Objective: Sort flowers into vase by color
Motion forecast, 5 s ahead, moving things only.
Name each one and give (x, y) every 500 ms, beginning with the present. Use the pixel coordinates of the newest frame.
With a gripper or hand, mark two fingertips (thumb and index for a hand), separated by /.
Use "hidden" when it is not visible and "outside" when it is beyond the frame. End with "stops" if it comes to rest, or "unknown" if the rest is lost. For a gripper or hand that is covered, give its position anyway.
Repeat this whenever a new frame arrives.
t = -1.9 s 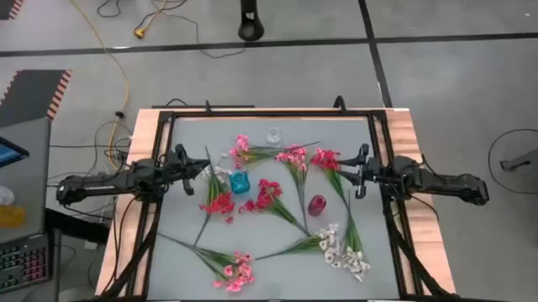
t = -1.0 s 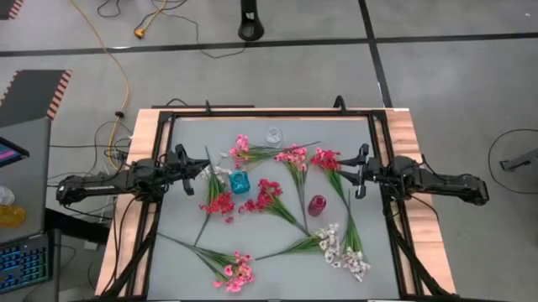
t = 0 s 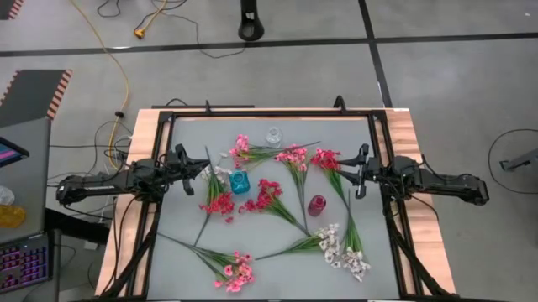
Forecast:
red flower bunch: (217, 191) (217, 191) (217, 191) (217, 191) (217, 191) (217, 191) (219, 193) (221, 195) (229, 194) (229, 191) (230, 188)
robot's left gripper: (210, 163)/(210, 163) (207, 157)/(208, 159) (207, 159)/(209, 168) (212, 166)/(213, 175) (213, 174)/(210, 182) (211, 174)/(206, 182) (216, 176)/(211, 183) (215, 181)/(212, 185) (214, 183)/(214, 183) (214, 181)/(214, 181) (212, 177)/(212, 177)

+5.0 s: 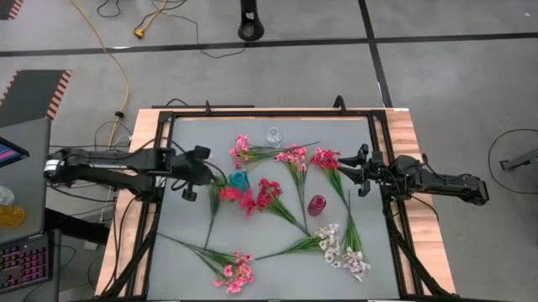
red flower bunch: (230, 188) (226, 179) (226, 158) (227, 135) (236, 125) (247, 105) (265, 93) (278, 94) (282, 98) (285, 100) (287, 101)
robot's left gripper: (212, 177)/(212, 177) (207, 170)/(207, 170) (206, 157)/(206, 157) (216, 143)/(216, 143) (238, 134)/(238, 134) (253, 120)/(253, 120) (270, 111)/(270, 111) (276, 111)/(276, 111) (275, 117)/(275, 117) (273, 120)/(274, 122) (260, 123)/(264, 131)

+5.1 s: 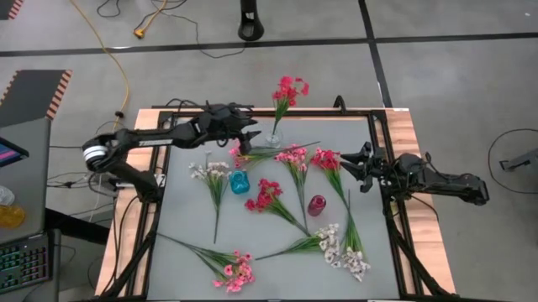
red flower bunch: (330, 173) (330, 173) (330, 173) (330, 173) (330, 173) (330, 174) (322, 167) (314, 160) (297, 136) (281, 112) (270, 98)
robot's right gripper: (340, 163)/(340, 156) (334, 164)/(336, 158) (335, 171)/(338, 165) (333, 177)/(342, 169) (334, 187)/(343, 180) (334, 187)/(339, 183) (333, 182)/(334, 182) (319, 168)/(320, 167) (292, 141)/(292, 140) (271, 111)/(272, 110) (268, 106)/(269, 105)

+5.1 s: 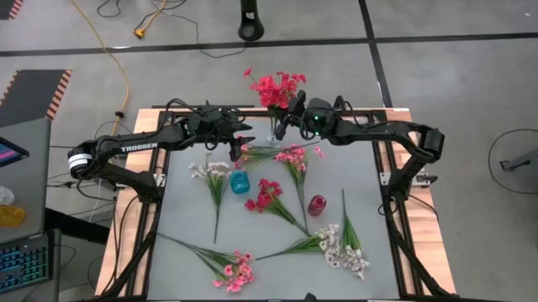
red flower bunch: (269, 99) (267, 102) (268, 108) (258, 110) stops
robot's left gripper: (252, 129)/(254, 138) (252, 129)/(254, 138) (252, 129)/(254, 138) (235, 137)/(238, 145) (209, 167)/(214, 173) (203, 189)/(209, 195) (207, 202)/(215, 207) (211, 201)/(218, 206) (213, 201)/(221, 206) stops
robot's right gripper: (269, 107)/(269, 106) (269, 110)/(270, 108) (271, 118)/(275, 111) (280, 124)/(286, 115) (291, 131)/(296, 122) (291, 138)/(295, 128) (291, 148)/(295, 137) stops

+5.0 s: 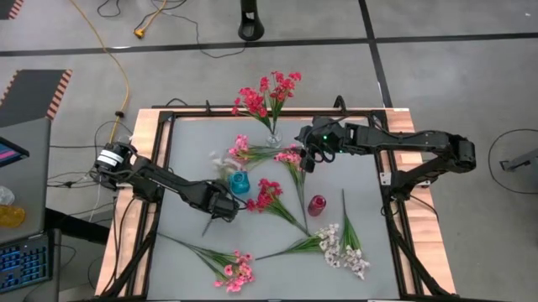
white flower bunch: (222, 184) (220, 177) (218, 149) (219, 125) (227, 128) (228, 131) (231, 141) (233, 145) (234, 150) (237, 149) (251, 150)
hand on the left: outside outside outside outside (85, 194)/(80, 203) (91, 202)/(86, 210) (92, 186)/(87, 195) (82, 174)/(79, 180) (71, 136)/(73, 140) (69, 133)/(68, 138) (69, 133)/(68, 138)
hand on the right: outside outside outside outside (45, 113)/(51, 120) (68, 122)/(73, 131) (77, 118)/(82, 128) (82, 115)/(87, 125) (81, 116)/(86, 125) stops
robot's left gripper: (217, 202)/(220, 204) (209, 198)/(210, 198) (213, 170)/(213, 170) (224, 152)/(224, 152) (237, 157)/(237, 157) (239, 157)/(239, 157) (239, 161)/(239, 162) (236, 162)/(239, 168) (231, 165)/(234, 175) stops
robot's right gripper: (292, 150)/(295, 139) (292, 150)/(295, 139) (292, 150)/(295, 139) (292, 150)/(295, 139) (292, 150)/(295, 139) (292, 150)/(295, 139) (292, 150)/(295, 139) (292, 150)/(295, 139) (298, 147)/(302, 137) (307, 144)/(311, 134) (307, 148)/(310, 139)

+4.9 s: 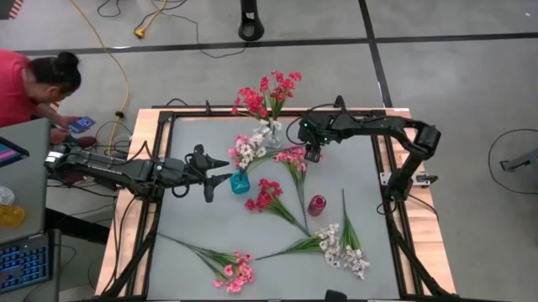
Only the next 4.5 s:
red flower bunch: (280, 97) (280, 97) (279, 94) (277, 85) (275, 76) stops
red flower bunch: (256, 109) (256, 109) (256, 106) (257, 97) (258, 89) stops
pink flower bunch: (263, 153) (263, 153) (263, 151) (262, 148) (261, 145) (267, 133) (274, 124) (291, 129) (297, 122) (289, 120)
clear glass vase: (274, 138) (274, 138) (274, 134) (275, 125) (276, 115) stops
hand on the right: (81, 118)/(86, 127) (84, 124)/(90, 134) (78, 125)/(85, 135) (57, 121)/(65, 126) (37, 117)/(45, 117) outside outside outside outside outside
robot's right gripper: (307, 148)/(310, 138) (307, 149)/(310, 140) (309, 145)/(309, 145) (308, 149)/(309, 148) (306, 154)/(306, 153) (310, 147)/(310, 146) (327, 145)/(327, 144) (346, 156)/(347, 155) (351, 159)/(352, 157) (338, 162)/(338, 160)

